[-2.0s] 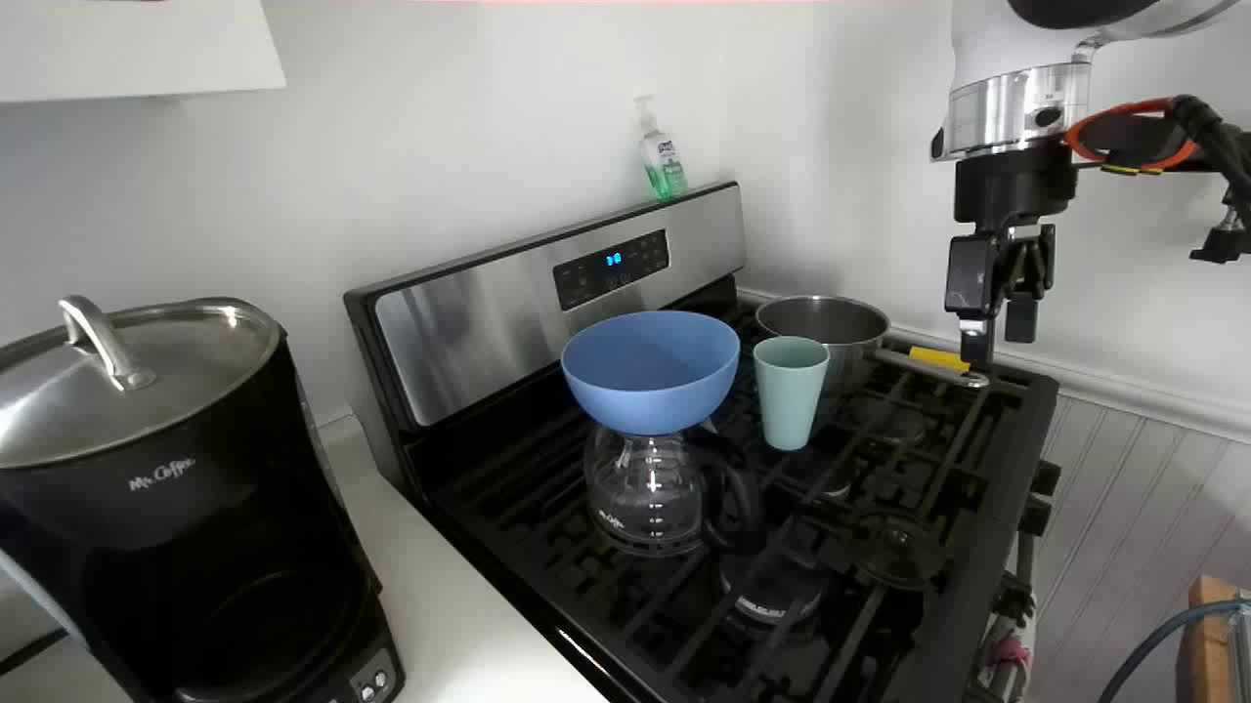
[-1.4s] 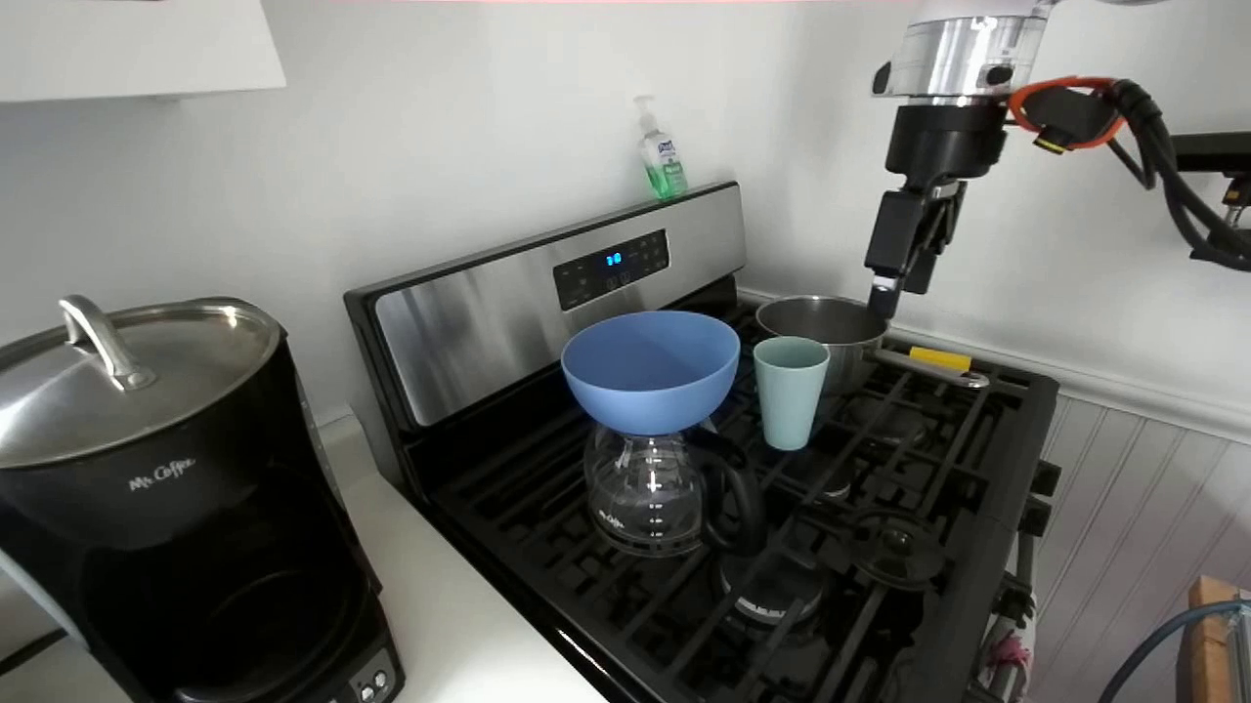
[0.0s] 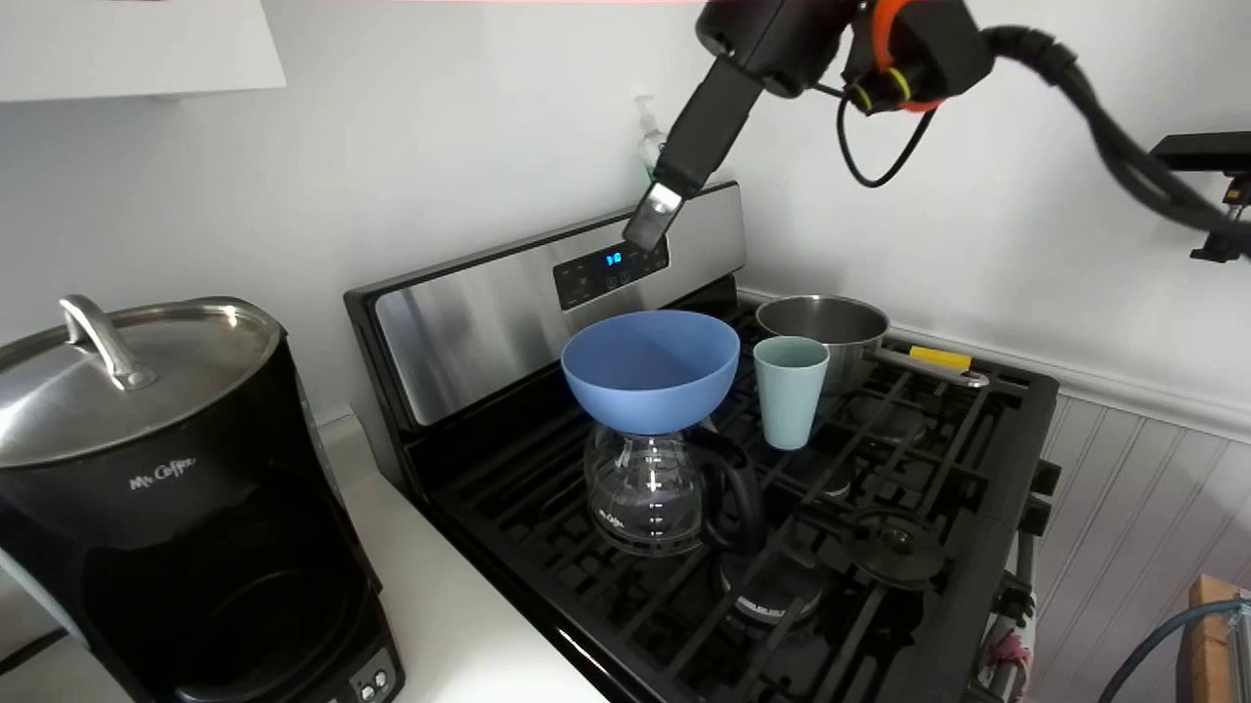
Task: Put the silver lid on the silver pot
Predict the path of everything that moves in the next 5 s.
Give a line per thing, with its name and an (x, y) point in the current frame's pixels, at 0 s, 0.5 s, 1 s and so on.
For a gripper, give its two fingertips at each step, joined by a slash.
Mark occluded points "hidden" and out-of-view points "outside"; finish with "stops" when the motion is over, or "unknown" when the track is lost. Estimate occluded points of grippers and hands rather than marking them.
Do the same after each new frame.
gripper: (651, 226)/(638, 247) (468, 285)/(428, 336) (420, 290)/(360, 340) (368, 256)/(279, 316) (242, 216)/(105, 265) (249, 295)/(125, 355) (177, 288)/(25, 351) (166, 315)/(47, 364) (102, 329)/(61, 344) (88, 326)/(74, 331) (122, 255)/(109, 259)

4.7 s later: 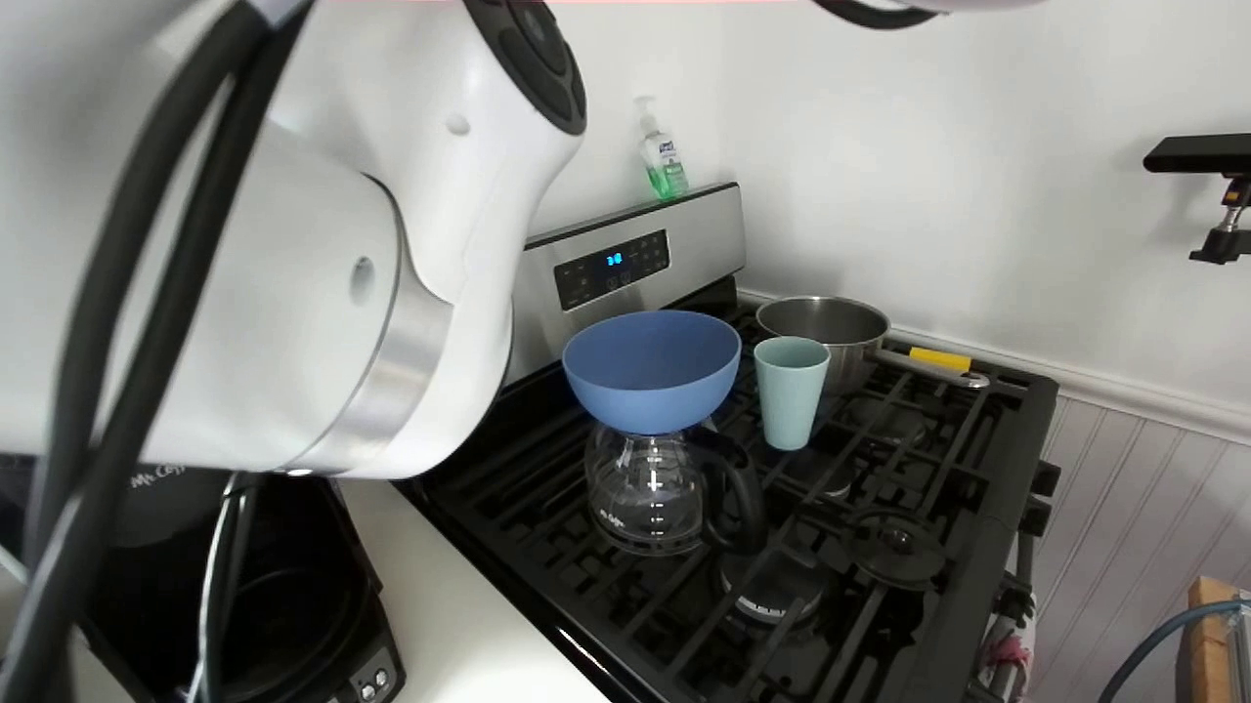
silver lid: hidden hidden hidden hidden (700, 102) (754, 109) hidden hidden (823, 311) hidden hidden
gripper: (96, 279)/(83, 283) (176, 279)/(165, 284) (359, 207)/(351, 213) (558, 125)/(550, 129) (710, 57)/(702, 60) (744, 63)/(737, 66) (878, 97)/(870, 99) (905, 192)/(899, 194) (889, 210)/(882, 211) (868, 243)/(861, 243) (864, 256)/(858, 256)

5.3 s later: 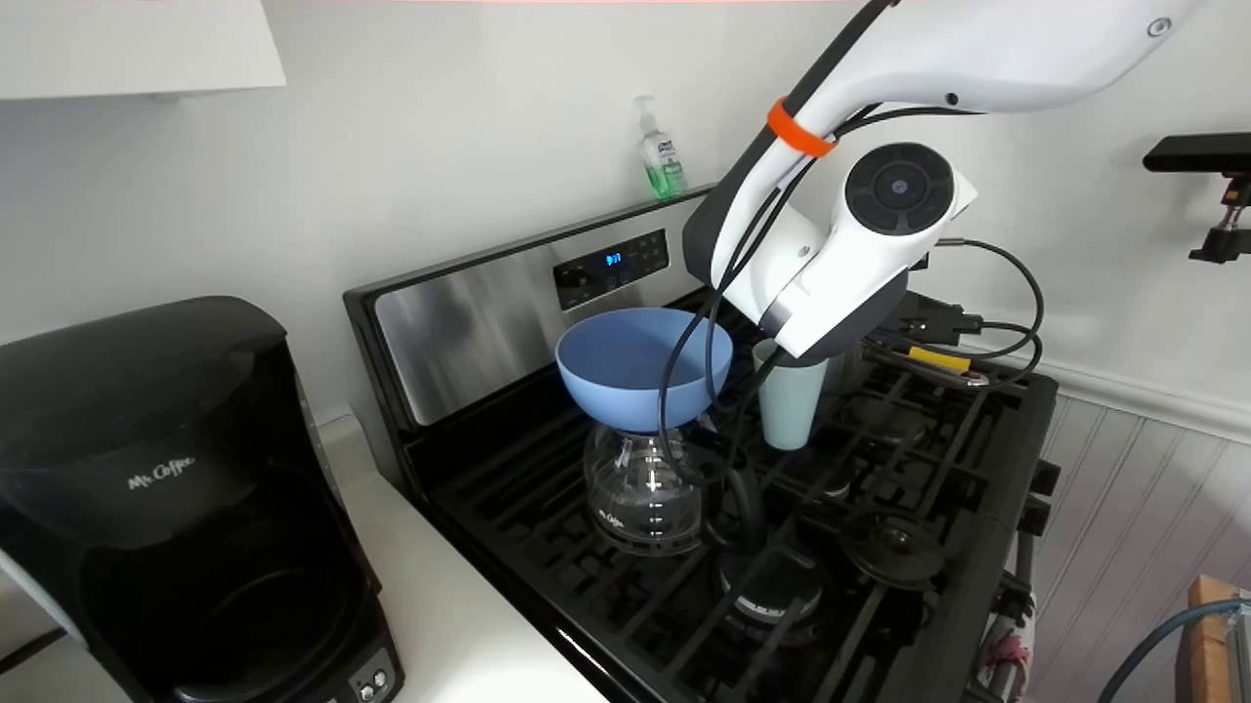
blue bowl: (645, 369) (641, 367) (638, 364) (632, 361) (626, 361) (622, 360) (619, 359) (616, 359) (600, 365) (571, 387) (571, 418)
light teal cup: (790, 392) (790, 392) (790, 392) (790, 392) (790, 392) (791, 393) (779, 396) (754, 399) stops
gripper: (861, 266)/(855, 266) (857, 269)/(851, 269) (850, 270)/(844, 270) (853, 271)/(847, 271) (852, 276)/(847, 276) (841, 273)/(836, 274) (838, 276)/(821, 277) (852, 270)/(802, 274) (861, 223)/(795, 228) stops

